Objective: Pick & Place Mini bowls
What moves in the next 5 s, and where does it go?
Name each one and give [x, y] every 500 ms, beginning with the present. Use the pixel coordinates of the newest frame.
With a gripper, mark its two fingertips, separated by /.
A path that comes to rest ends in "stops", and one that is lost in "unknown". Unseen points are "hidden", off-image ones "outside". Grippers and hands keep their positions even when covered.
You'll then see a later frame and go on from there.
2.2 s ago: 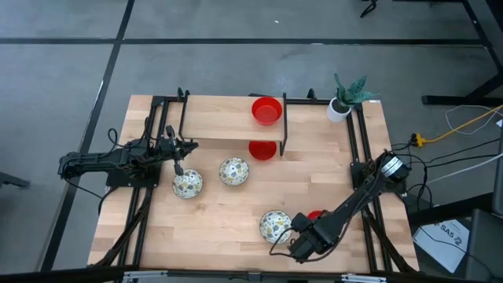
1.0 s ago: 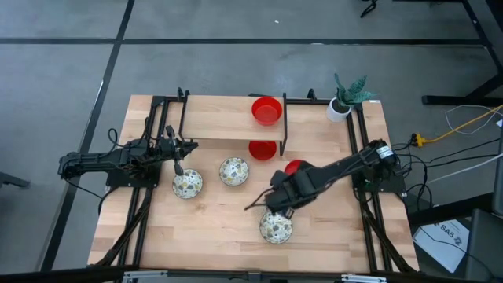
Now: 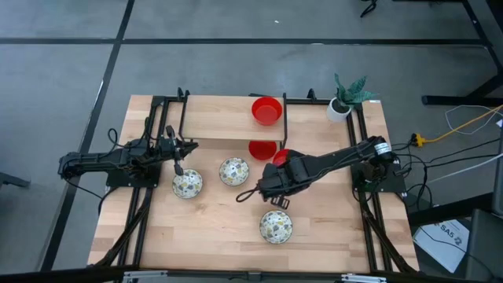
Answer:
red bowl: [285, 161] [276, 151] [268, 127] [272, 100] [278, 81] [279, 81] [279, 82] [277, 88] [274, 98] [271, 102] [268, 107]
robot's right gripper: [282, 180]/[282, 180] [276, 172]/[276, 172] [271, 142]/[271, 142] [271, 116]/[271, 116] [278, 97]/[278, 97] [279, 95]/[279, 94] [278, 95]/[278, 95] [277, 100]/[277, 100] [274, 109]/[274, 109] [273, 110]/[273, 110] [272, 114]/[272, 113]

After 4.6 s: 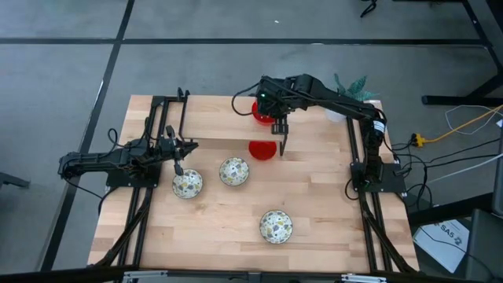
robot's right gripper: [272, 111]/[272, 110] [272, 114]/[272, 114] [272, 117]/[272, 117] [272, 117]/[272, 117] [272, 117]/[272, 113] [272, 116]/[272, 112] [268, 126]/[268, 121] [263, 148]/[263, 143] [262, 177]/[262, 173] [277, 194]/[278, 190] [271, 177]/[272, 173]

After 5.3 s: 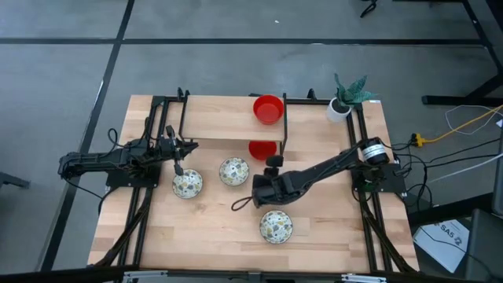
red bowl: [263, 147] [263, 147] [263, 147] [263, 147] [263, 147] [263, 147] [263, 147] [262, 147] [264, 147] [262, 156] [258, 169]
robot's right gripper: [263, 174]/[263, 170] [259, 164]/[260, 161] [251, 171]/[252, 167] [249, 178]/[249, 174] [253, 186]/[253, 182] [250, 182]/[250, 178] [257, 163]/[258, 160] [261, 161]/[262, 158] [262, 160]/[262, 159] [260, 169]/[260, 169] [255, 185]/[255, 184]

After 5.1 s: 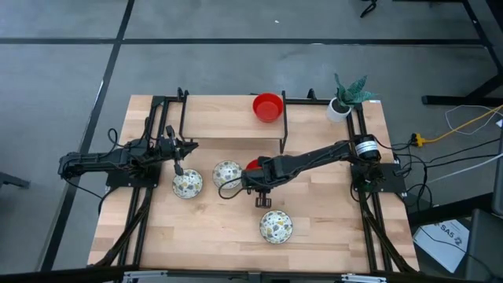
red bowl: [258, 171] [255, 181] [247, 192] [238, 194] [234, 194] [228, 186] [221, 163] [220, 133] [236, 109] [252, 93] [265, 86]
robot's right gripper: [256, 185]/[256, 185] [255, 194]/[255, 194] [248, 203]/[248, 203] [241, 205]/[241, 205] [240, 205]/[240, 204] [234, 199]/[234, 198] [223, 175]/[223, 175] [222, 147]/[222, 146] [234, 121]/[234, 121] [250, 107]/[250, 106] [259, 101]/[259, 100]

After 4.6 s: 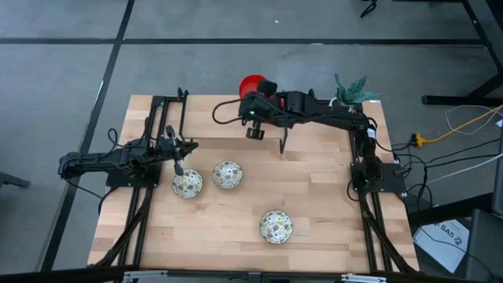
red bowl: [255, 91] [267, 85] [281, 83] [281, 84] [286, 86] [293, 92] [283, 96] [272, 99] [266, 100] stops
robot's right gripper: [251, 106]/[252, 106] [264, 99]/[264, 99] [277, 96]/[277, 96] [277, 97]/[277, 97] [281, 99]/[281, 99] [287, 104]/[287, 104] [282, 108]/[282, 108] [270, 112]/[270, 112] stops

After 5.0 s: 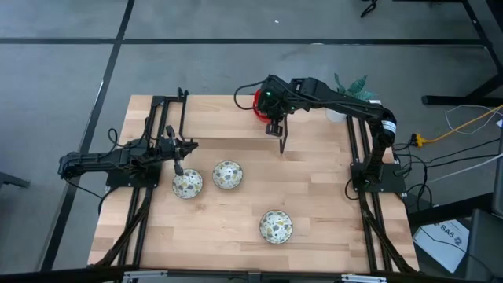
robot's right gripper: [266, 113]/[266, 113] [267, 113]/[267, 113] [266, 111]/[266, 111] [266, 111]/[266, 110] [267, 112]/[267, 110] [268, 112]/[269, 106] [264, 107]/[265, 101] [270, 106]/[270, 106] [268, 107]/[268, 107] [267, 109]/[267, 109] [285, 104]/[285, 104]

